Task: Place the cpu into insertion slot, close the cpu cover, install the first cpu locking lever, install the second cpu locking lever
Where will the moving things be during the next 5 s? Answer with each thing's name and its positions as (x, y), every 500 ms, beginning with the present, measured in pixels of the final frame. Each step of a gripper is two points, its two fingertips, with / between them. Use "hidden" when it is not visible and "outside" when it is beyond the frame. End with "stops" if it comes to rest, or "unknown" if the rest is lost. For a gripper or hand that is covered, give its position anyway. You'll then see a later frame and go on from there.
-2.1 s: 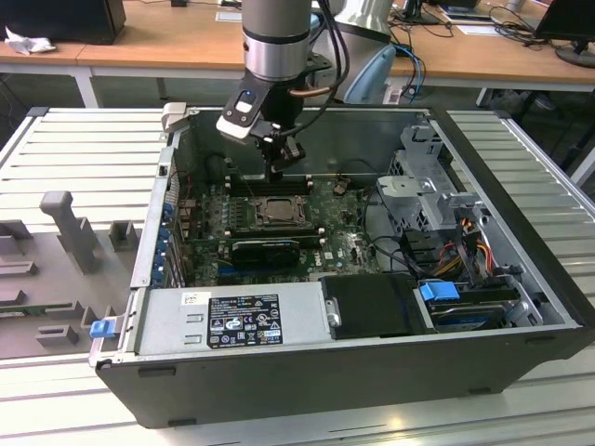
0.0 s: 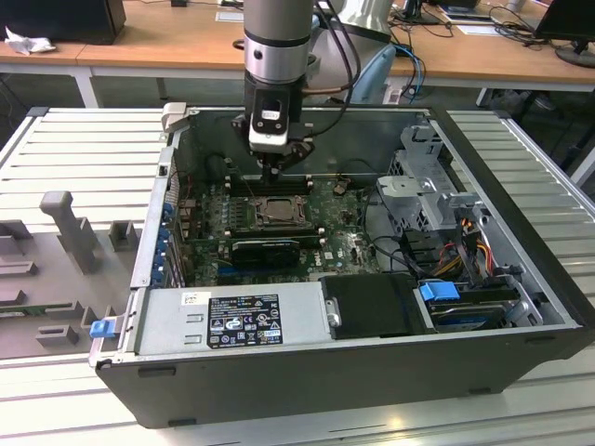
gripper: (270, 183)/(269, 183) (265, 183)/(264, 183) (268, 184)/(268, 184) (268, 184)/(268, 184) (268, 184)/(267, 184) (264, 184)/(263, 184) (261, 185)/(260, 185) (254, 186)/(254, 186) (237, 187)/(236, 187) (233, 184)/(233, 184) (232, 180)/(232, 180)

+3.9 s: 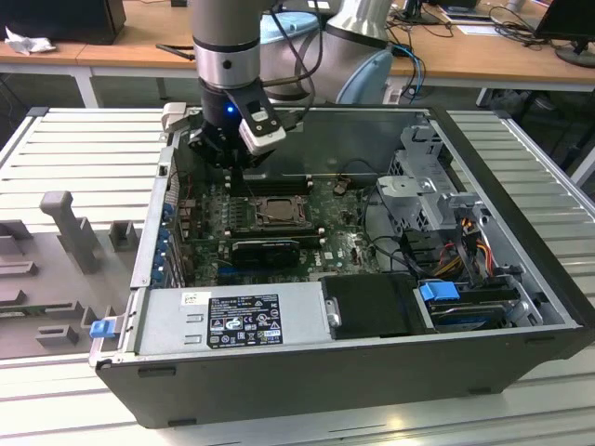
metal cpu locking lever: (244, 183) (245, 183) (245, 183) (245, 183) (259, 186) (271, 188) stops
gripper: (238, 187)/(238, 187) (234, 185)/(233, 185) (232, 180)/(232, 181) (233, 177)/(233, 177) (247, 177)/(247, 177) (266, 177)/(265, 177) (271, 176)/(271, 176) (273, 176)/(272, 176) (275, 182)/(275, 182) stops

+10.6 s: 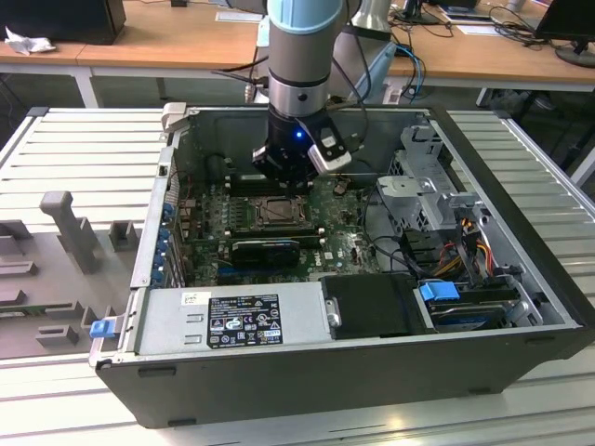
gripper: (290, 197)/(290, 197) (290, 202)/(289, 202) (288, 201)/(288, 201) (289, 210)/(288, 210) (287, 215)/(286, 215) (275, 216)/(275, 216) (271, 222)/(271, 223) (265, 224)/(265, 224) (262, 226)/(262, 226) (258, 229)/(257, 229) (257, 229)/(257, 229)

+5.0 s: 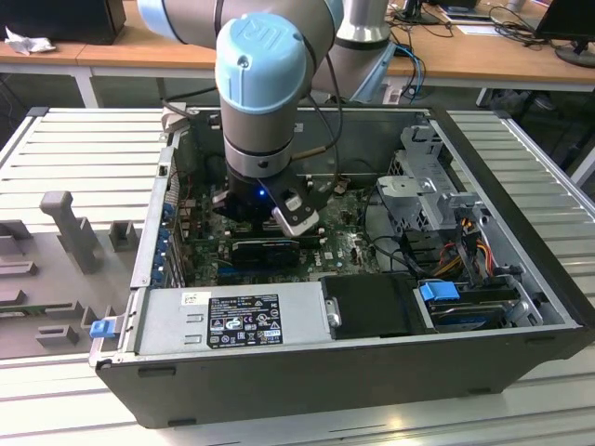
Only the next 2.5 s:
gripper: (257, 229)/(257, 229) (256, 228)/(256, 228) (254, 227)/(254, 227) (254, 225)/(254, 225) (254, 214)/(253, 214) (254, 208)/(253, 208)

